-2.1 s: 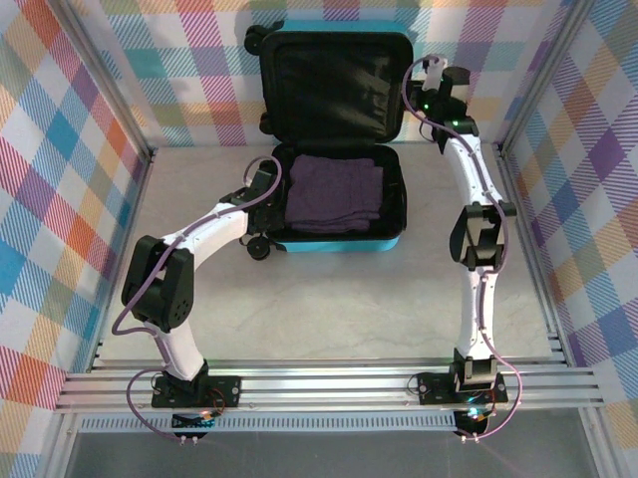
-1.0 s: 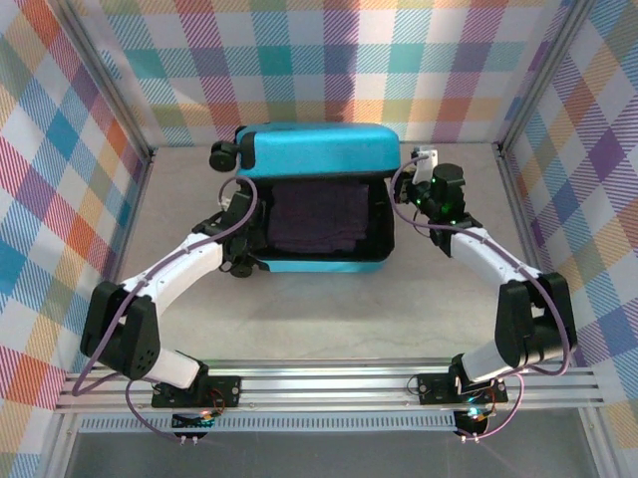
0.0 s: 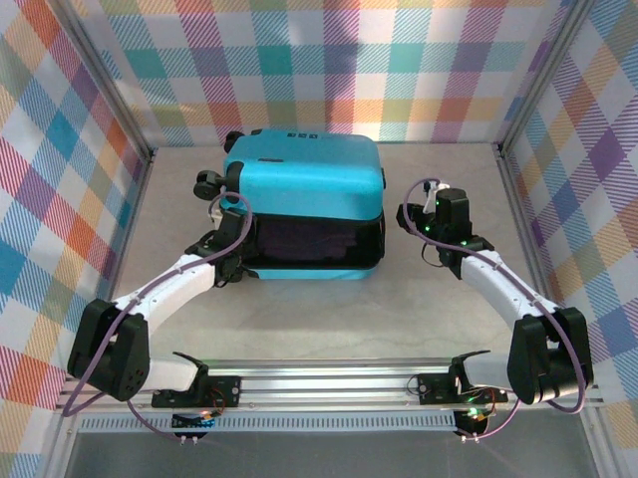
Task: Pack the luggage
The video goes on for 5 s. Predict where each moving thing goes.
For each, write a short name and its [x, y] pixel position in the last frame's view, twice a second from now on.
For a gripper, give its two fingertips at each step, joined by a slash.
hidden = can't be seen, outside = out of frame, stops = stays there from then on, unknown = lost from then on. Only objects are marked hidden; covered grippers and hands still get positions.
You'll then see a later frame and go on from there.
robot's left gripper: [233, 240]/[240, 238] [227, 235]/[242, 230] [215, 255]/[231, 250] [219, 266]/[235, 259] [233, 283]/[249, 277] [258, 288]/[274, 285] [263, 283]/[279, 280] [253, 280]/[270, 277] [240, 263]/[255, 258] [243, 248]/[258, 243] [253, 254]/[268, 248]
robot's right gripper: [401, 209]/[413, 211] [397, 215]/[410, 217] [395, 212]/[410, 215] [396, 198]/[416, 203] [393, 154]/[411, 160] [370, 137]/[383, 146] [361, 138]/[371, 145] [363, 152]/[372, 156] [373, 172]/[383, 174] [371, 201]/[383, 203] [389, 166]/[404, 173]

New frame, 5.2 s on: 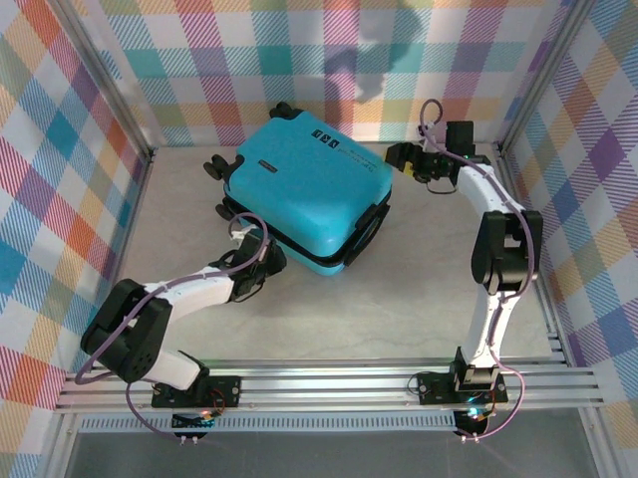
turquoise suitcase: [306, 191] [306, 191] [298, 199] [300, 202] [301, 199] [301, 196] [307, 195] [306, 195] [304, 195] [299, 201] [288, 205]
robot's left gripper: [263, 262]/[278, 255] [258, 257]/[274, 250] [232, 253]/[249, 246] [218, 232]/[235, 225] [224, 227]/[241, 220] [226, 217]/[246, 208] [239, 215]/[258, 206] [250, 213]/[271, 202] [257, 218]/[280, 207] [242, 214]/[267, 203] [226, 192]/[249, 179]
robot's right gripper: [383, 159]/[398, 168] [373, 163]/[386, 170] [366, 191]/[381, 194] [362, 231]/[380, 233] [365, 222]/[383, 225] [366, 194]/[387, 196] [361, 190]/[381, 193] [359, 191]/[378, 194] [360, 194]/[377, 195] [344, 216]/[365, 215] [326, 242]/[344, 238]

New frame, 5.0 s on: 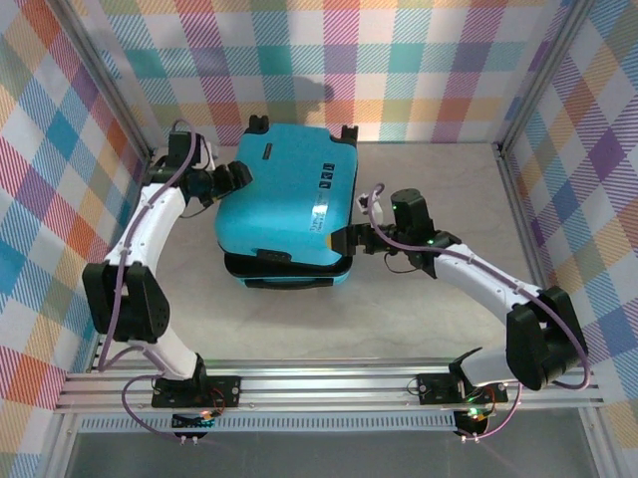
robot's left gripper: [226, 192]/[249, 179] [225, 181]/[247, 168] [208, 190]/[233, 177] [216, 201]/[240, 188] stops
robot's right gripper: [326, 241]/[344, 238] [322, 231]/[341, 227] [350, 256]/[368, 253] [351, 238]/[364, 240] [346, 234]/[352, 240] [348, 233]/[350, 239] [347, 233]/[349, 241] [345, 232]/[347, 240] [344, 232]/[345, 238] [347, 233]/[348, 237] [349, 231]/[351, 234]

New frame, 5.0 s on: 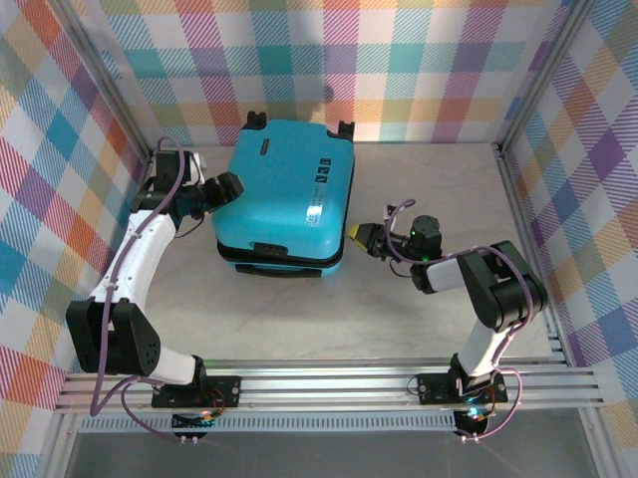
robot's right gripper: [349, 231]/[351, 234] [349, 238]/[352, 245] [348, 236]/[350, 244] [348, 232]/[349, 240] [346, 227]/[346, 235] [345, 228]/[346, 237] [345, 229]/[346, 236] [347, 234]/[348, 240] [348, 233]/[349, 236] [352, 238]/[353, 240] [349, 243]/[352, 248]

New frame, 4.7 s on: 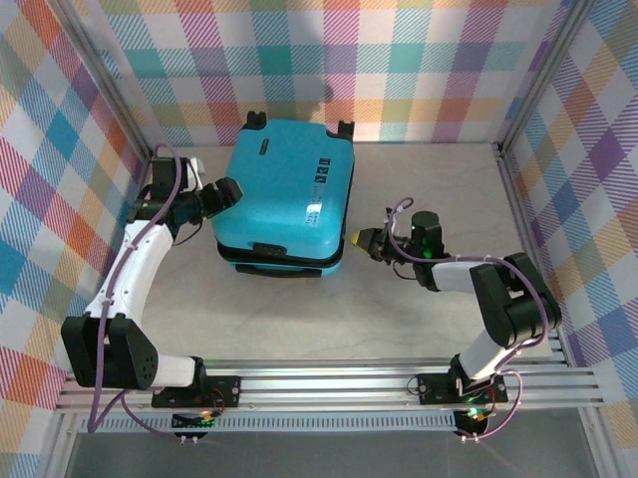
robot's left gripper: [214, 206]/[238, 193] [207, 211]/[232, 197] [203, 227]/[228, 212] [203, 227]/[228, 212] [203, 227]/[228, 212] [203, 227]/[227, 212] [203, 227]/[227, 212] [200, 235]/[224, 220] [204, 262]/[222, 250] [241, 273]/[255, 267] [284, 270]/[297, 268]
robot's right gripper: [351, 239]/[352, 241] [347, 242]/[352, 250] [345, 241]/[348, 248] [345, 239]/[348, 246] [344, 235]/[346, 241] [344, 236]/[346, 240] [343, 242]/[344, 245] [346, 244]/[347, 244] [348, 252]/[348, 252] [344, 251]/[344, 251] [350, 249]/[350, 250]

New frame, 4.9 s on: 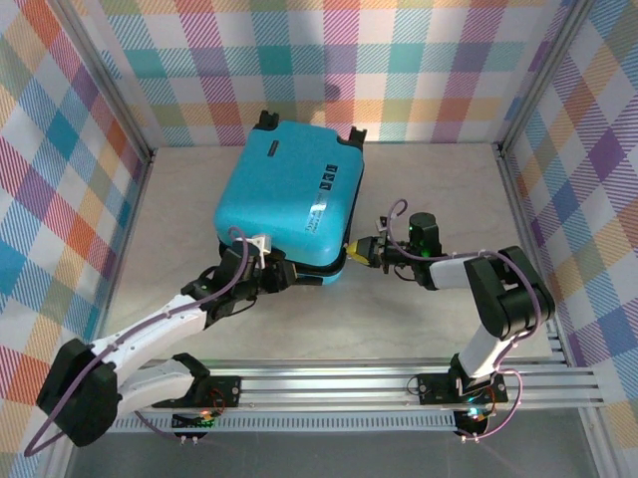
turquoise suitcase: [291, 202] [320, 192] [343, 186] [353, 186] [356, 186] [359, 186] [359, 186] [359, 186] [354, 186] [325, 202] [322, 203]
robot's left gripper: [280, 273]/[293, 271] [289, 255]/[303, 252] [293, 242]/[307, 239] [286, 234]/[300, 230] [303, 248]/[319, 246] [307, 255]/[325, 254] [308, 260]/[328, 259] [294, 259]/[320, 256] [272, 251]/[298, 245] [242, 243]/[271, 239] [226, 234]/[257, 232]
robot's right gripper: [348, 251]/[348, 251] [355, 249]/[355, 249] [353, 252]/[353, 253] [338, 253]/[338, 253] [328, 269]/[333, 272] [390, 229]/[404, 235] [435, 171]/[461, 186] [440, 161]/[464, 178] [426, 151]/[441, 165] [397, 174]/[414, 183] [387, 185]/[408, 194]

